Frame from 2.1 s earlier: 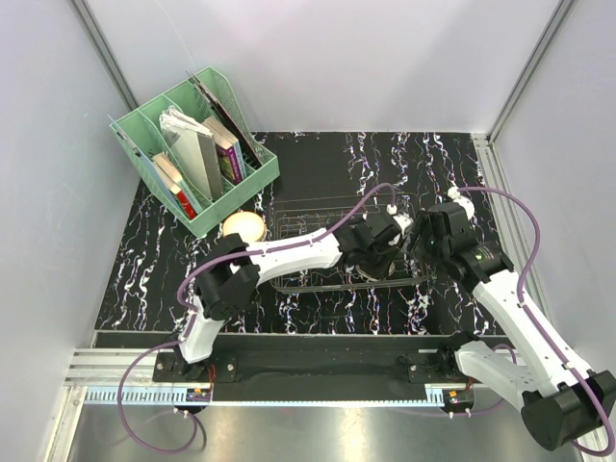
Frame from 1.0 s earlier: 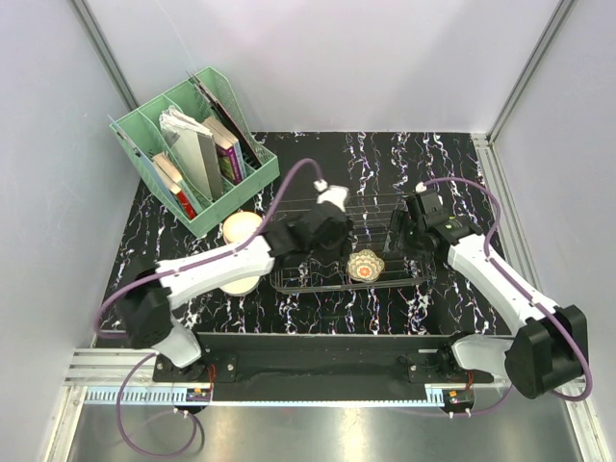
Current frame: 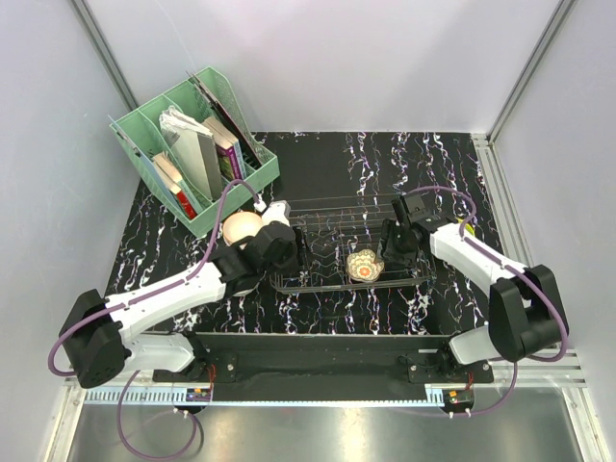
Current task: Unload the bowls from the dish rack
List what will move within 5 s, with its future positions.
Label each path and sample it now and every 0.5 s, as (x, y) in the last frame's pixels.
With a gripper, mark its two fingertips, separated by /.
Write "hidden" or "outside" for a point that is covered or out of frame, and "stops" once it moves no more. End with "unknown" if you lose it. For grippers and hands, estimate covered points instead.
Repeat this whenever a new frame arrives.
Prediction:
small patterned bowl: (366, 266) (368, 261) (372, 243) (430, 204) (446, 215) (449, 231) (451, 235) (457, 240) (451, 236) (452, 235) (454, 241)
robot's right gripper: (376, 261)/(392, 266) (381, 265)/(382, 266) (388, 249)/(389, 250) (445, 212)/(446, 212) (468, 229)/(469, 229) (465, 240)/(466, 241) (469, 244)/(469, 244) (462, 236)/(475, 249) (468, 245)/(468, 245) (470, 243)/(470, 243) (465, 233)/(478, 246)

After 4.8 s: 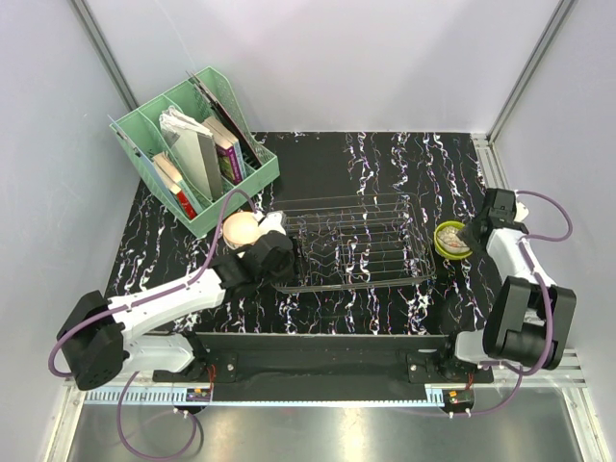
small patterned bowl: (453, 240) (456, 243) (455, 242) (454, 241) (453, 240) (453, 240) (452, 239) (450, 236) (450, 231) (450, 226) (446, 232)

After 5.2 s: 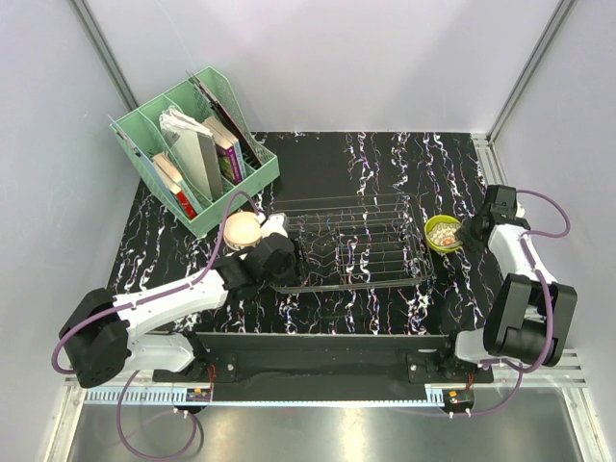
small patterned bowl: (445, 235) (445, 235) (441, 232) (440, 225) (439, 226) (435, 230) (434, 232) (435, 234) (436, 237) (435, 235) (433, 230)
yellow-green bowl: (444, 234) (444, 234) (440, 234) (439, 234) (438, 234) (435, 234) (434, 236) (434, 236) (434, 235) (433, 233) (431, 230)
robot's right gripper: (458, 239)/(463, 243) (458, 241)/(460, 243) (456, 241)/(456, 241) (459, 232)/(459, 232) (453, 238)/(453, 238) (452, 239)/(452, 239) (445, 238)/(449, 243) (444, 230)/(453, 241) (444, 222)/(454, 234) (445, 230)/(453, 238) (449, 237)/(449, 237)

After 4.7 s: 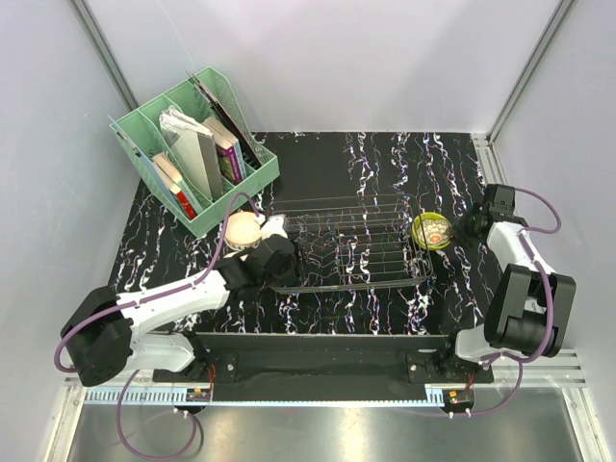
robot's left gripper: (292, 271)/(308, 269) (292, 271)/(308, 269) (292, 271)/(308, 270) (291, 272)/(308, 270) (291, 272)/(308, 271) (291, 273)/(307, 271) (291, 273)/(307, 271) (291, 273)/(307, 271) (273, 257)/(295, 254) (247, 254)/(271, 250) (237, 260)/(262, 256)
robot's right gripper: (446, 233)/(450, 238) (448, 237)/(448, 237) (446, 236)/(446, 236) (441, 233)/(445, 238) (442, 236)/(443, 237) (442, 237)/(442, 237) (437, 232)/(442, 238) (440, 221)/(450, 233) (446, 219)/(459, 234) (439, 228)/(450, 241) (427, 230)/(436, 241)

